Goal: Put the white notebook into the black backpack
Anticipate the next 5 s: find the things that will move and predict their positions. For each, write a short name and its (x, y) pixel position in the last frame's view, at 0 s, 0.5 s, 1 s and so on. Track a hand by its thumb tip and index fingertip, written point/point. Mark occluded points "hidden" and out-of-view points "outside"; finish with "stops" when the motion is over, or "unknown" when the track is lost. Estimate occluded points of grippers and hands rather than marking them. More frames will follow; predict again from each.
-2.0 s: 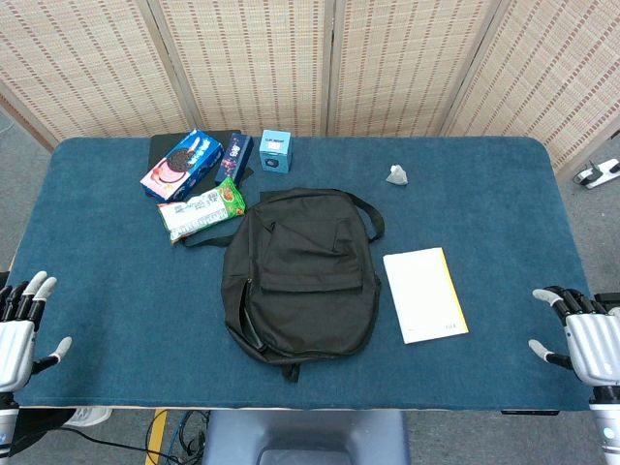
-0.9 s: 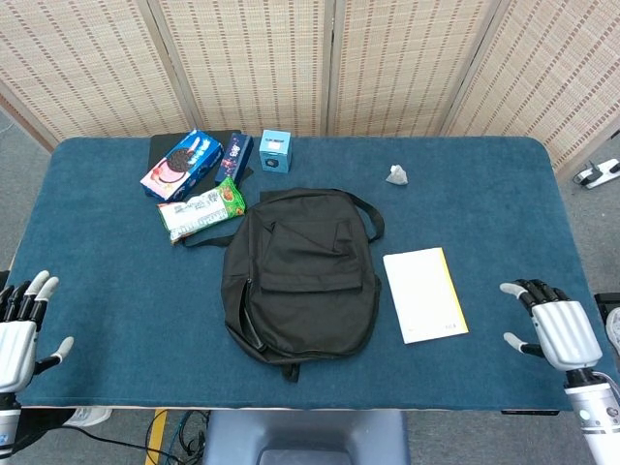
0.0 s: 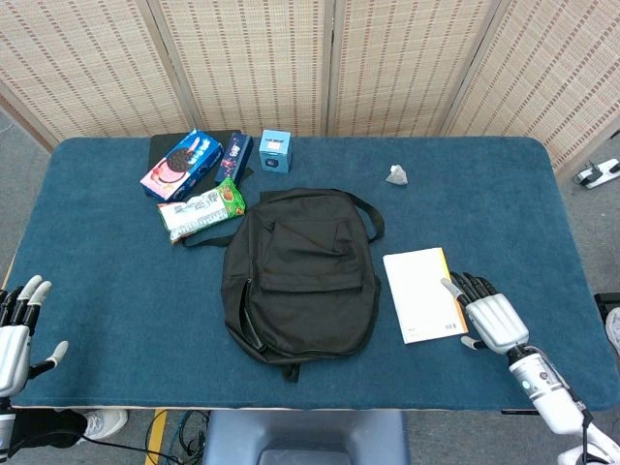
white notebook: (425, 294) (425, 294) (419, 288) (408, 277) (406, 275) (406, 275) (406, 275) (405, 274) (404, 273) (400, 268) (388, 259)
right robot hand: (462, 339)/(443, 280) (459, 338)/(436, 282) (450, 330)/(426, 274) (433, 321)/(409, 265) (446, 317)/(421, 264) (445, 313)/(417, 269) (438, 311)/(412, 274) (439, 310)/(413, 276) (439, 310)/(412, 275) (430, 304)/(403, 273) (413, 293)/(390, 267)

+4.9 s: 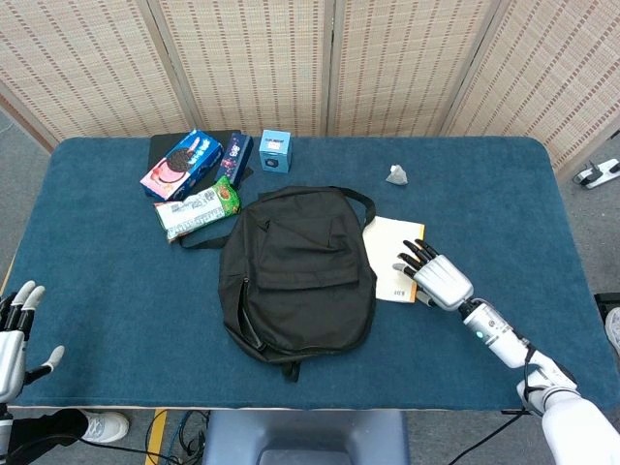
white notebook: (390, 260) (379, 256) (378, 253) (377, 253) (381, 251) (408, 244) (457, 219) (481, 212) (495, 208) stops
left robot hand: (62, 348)/(44, 288) (63, 349)/(45, 289) (64, 348)/(45, 288) (64, 347)/(46, 287) (64, 343)/(46, 283) (89, 327)/(82, 265) (148, 314)/(160, 254) (217, 322)/(244, 271) (263, 324)/(299, 279) (262, 328)/(298, 287) (259, 337)/(294, 300)
right robot hand: (417, 294)/(393, 265) (398, 293)/(378, 271) (392, 291)/(375, 270) (389, 290)/(375, 269) (394, 284)/(382, 264) (426, 268)/(419, 248) (480, 246)/(478, 227) (503, 241)/(503, 221) (516, 238)/(518, 217) stops

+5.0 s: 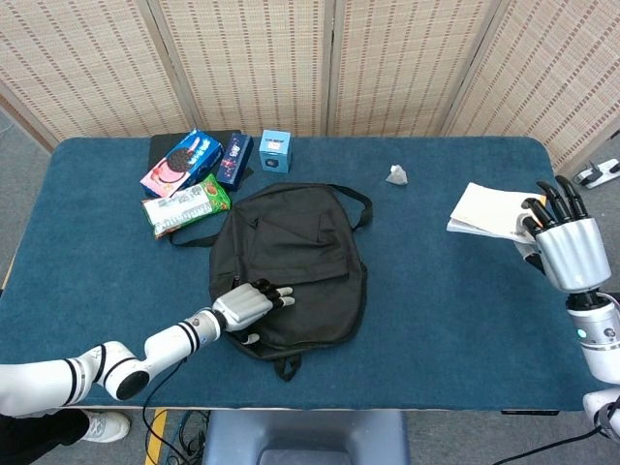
white notebook: (496, 213) (498, 215) (500, 214) (502, 212) (502, 211) (498, 211) (470, 219) (411, 244) (338, 285) (299, 311) (286, 309)
left robot hand: (259, 337)/(294, 300) (268, 331)/(302, 289) (277, 321)/(292, 298) (279, 308)/(281, 304) (276, 302)/(278, 297) (263, 281)/(264, 276) (245, 254)/(246, 248) (238, 240)/(239, 234) (238, 235)/(238, 230) (236, 231)/(236, 225) (233, 230)/(233, 224)
right robot hand: (516, 241)/(519, 221) (518, 243)/(521, 223) (519, 243)/(523, 223) (522, 241)/(526, 222) (523, 241)/(527, 221) (519, 243)/(524, 223) (497, 257)/(501, 239) (445, 283)/(445, 265) (371, 313)/(365, 293) (328, 330)/(316, 310) (311, 325)/(295, 307)

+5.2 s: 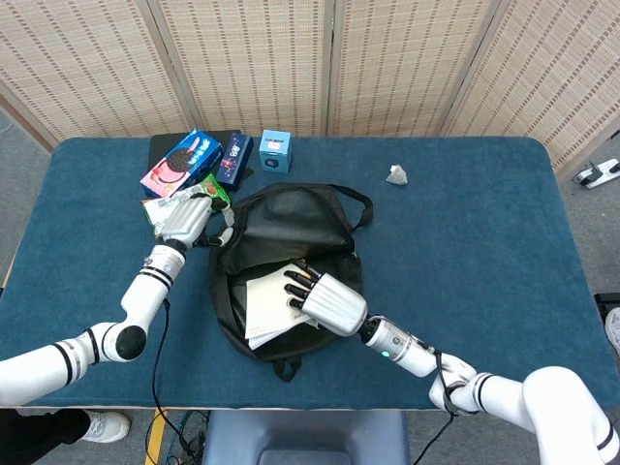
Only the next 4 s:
white notebook: (282, 304) (276, 294) (277, 290) (284, 294) (289, 296) (290, 296) hidden hidden hidden
left robot hand: (232, 231)/(232, 225) (226, 229)/(226, 223) (223, 230)/(222, 224) (225, 238)/(226, 232) (229, 256)/(231, 251) (221, 276)/(225, 264) (197, 284)/(202, 254) (133, 282)/(130, 245) (79, 305)/(69, 266)
right robot hand: (305, 320)/(290, 303) (299, 308)/(287, 292) (301, 300)/(290, 283) (308, 297)/(285, 271) (359, 283)/(336, 252) (427, 264)/(403, 217) (462, 257)/(446, 200) (500, 272)/(489, 229) (535, 297)/(529, 267)

